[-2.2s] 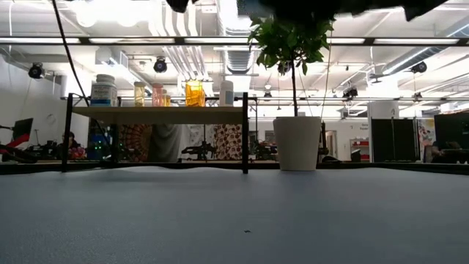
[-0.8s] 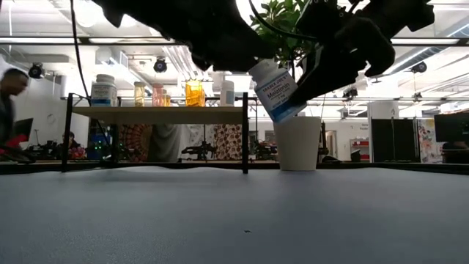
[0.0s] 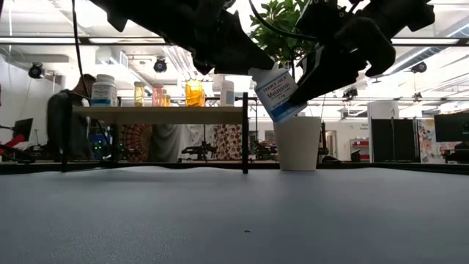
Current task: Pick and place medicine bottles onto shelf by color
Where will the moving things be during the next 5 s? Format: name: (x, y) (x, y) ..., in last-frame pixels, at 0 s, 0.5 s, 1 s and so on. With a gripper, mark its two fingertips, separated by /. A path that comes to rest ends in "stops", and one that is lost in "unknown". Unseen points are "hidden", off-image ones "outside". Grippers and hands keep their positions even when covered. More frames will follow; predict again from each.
white melatonin bottle with blue label: (278, 91) (276, 84) (228, 44) (179, 23) (146, 42) (138, 66) (131, 82) (128, 94) stops
robot's left gripper: (263, 71)/(268, 65) (265, 66)/(271, 59) (242, 49)/(243, 44) outside (149, 28)/(146, 30) (139, 61)/(136, 61) (138, 72)/(136, 72) (136, 88)/(134, 87) (136, 89)/(134, 88) (138, 78)/(137, 78) (135, 86)/(135, 86)
robot's right gripper: (291, 103)/(287, 103) (292, 99)/(285, 101) (303, 61)/(294, 70) (307, 31)/(299, 44) (294, 31)/(288, 44) (293, 36)/(286, 48) (293, 36)/(286, 48) (294, 39)/(288, 50) stops

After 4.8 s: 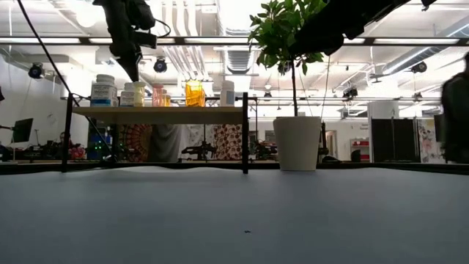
white melatonin bottle with blue label: (130, 96) (125, 96) (120, 95) (120, 95) (118, 95) (115, 95) (114, 96) (119, 97) (139, 100) stops
robot's left gripper: (136, 84)/(136, 84) (129, 86)/(129, 86) (121, 82)/(121, 82) (120, 83)/(120, 83) (118, 85)/(118, 85) (115, 83)/(115, 83) (113, 75)/(113, 75) (106, 86)/(106, 86) (111, 81)/(111, 81) (136, 61)/(136, 61) (152, 87)/(152, 87)
robot's right gripper: (295, 40)/(288, 51) (295, 40)/(289, 52) (295, 40)/(289, 51) (295, 40)/(289, 51) (295, 40)/(289, 51) (295, 40)/(289, 52) (295, 40)/(289, 52) (295, 41)/(289, 52) (295, 40)/(289, 52) (287, 25)/(283, 37) (295, 21)/(289, 33)

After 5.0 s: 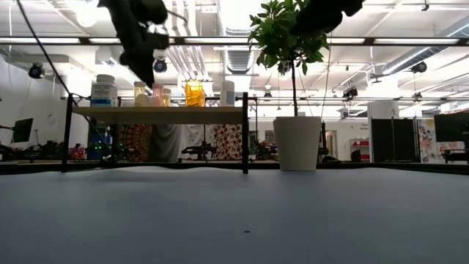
robot's left gripper: (152, 87)/(152, 87) (152, 100)/(153, 100) (139, 97)/(140, 97) (140, 84)/(140, 85) (142, 85)/(132, 89) (150, 85)/(136, 90) (151, 85)/(135, 91) (160, 79)/(142, 89) (150, 88)/(129, 95) (152, 94)/(129, 99) (152, 98)/(129, 103)
robot's right gripper: (295, 21)/(289, 33) (298, 28)/(292, 39) (298, 28)/(292, 39) (298, 28)/(292, 39) (300, 34)/(294, 44) (300, 41)/(293, 49) (288, 51)/(287, 56) (289, 54)/(288, 59) (290, 55)/(289, 61) (292, 58)/(291, 63) (293, 59)/(292, 64)

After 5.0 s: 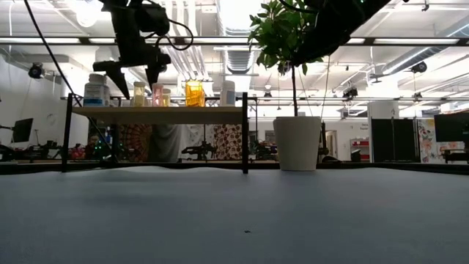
white melatonin bottle with blue label: (133, 101) (135, 101) hidden hidden hidden hidden (201, 2) (210, 4) (217, 12) (221, 30) (224, 47)
white medicine bottle with blue label: (97, 90) (108, 92) stops
robot's left gripper: (152, 98)/(129, 103) (151, 107)/(127, 111) (147, 106)/(131, 109) (159, 78)/(146, 84) outside outside outside outside outside outside (218, 31)/(213, 22)
robot's right gripper: (293, 59)/(292, 64) (295, 61)/(293, 66) (295, 60)/(293, 66) (293, 58)/(292, 64) (272, 41)/(272, 46) (240, 16)/(245, 23) outside/(229, 10) outside/(209, 10) outside/(210, 4) (218, 59)/(219, 61) (222, 59)/(226, 61)

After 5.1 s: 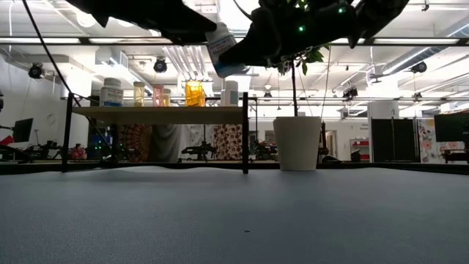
white melatonin bottle with blue label: (225, 51) (226, 52) (226, 54) (193, 39) (125, 45) (106, 70) (112, 77) (113, 87) stops
robot's left gripper: (220, 36)/(215, 29) (221, 38)/(218, 32) (221, 39)/(218, 35) (194, 24)/(190, 16) (130, 31)/(130, 29) (114, 57)/(117, 59) (119, 64)/(123, 66) (118, 78)/(124, 81) (114, 74)/(121, 77) (115, 73)/(121, 78) (128, 59)/(129, 56)
robot's right gripper: (222, 59)/(226, 61) (223, 60)/(227, 62) (222, 60)/(227, 63) (225, 51)/(233, 56) (227, 49)/(235, 54) (227, 49)/(235, 54) (229, 54)/(236, 58) (229, 54)/(236, 59) (229, 54)/(236, 59) (229, 55)/(236, 60) (231, 60)/(237, 64)

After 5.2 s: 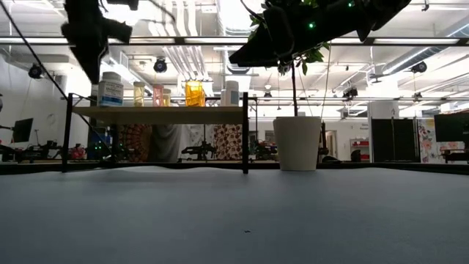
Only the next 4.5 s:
white melatonin bottle with blue label: (111, 89) (111, 89) (113, 90) (113, 90) (110, 90) (105, 89) (99, 88) (94, 88) stops
robot's left gripper: (98, 83)/(98, 83) (102, 96)/(102, 96) (95, 86)/(95, 86) (127, 54)/(127, 54) (122, 75)/(122, 75) (126, 82)/(126, 82) (118, 81)/(118, 81) (111, 80)/(111, 80) (122, 72)/(122, 72) (118, 85)/(118, 85)
robot's right gripper: (231, 60)/(237, 64) (232, 62)/(238, 66) (232, 62)/(238, 66) (232, 63)/(238, 66) (234, 67)/(239, 70) stops

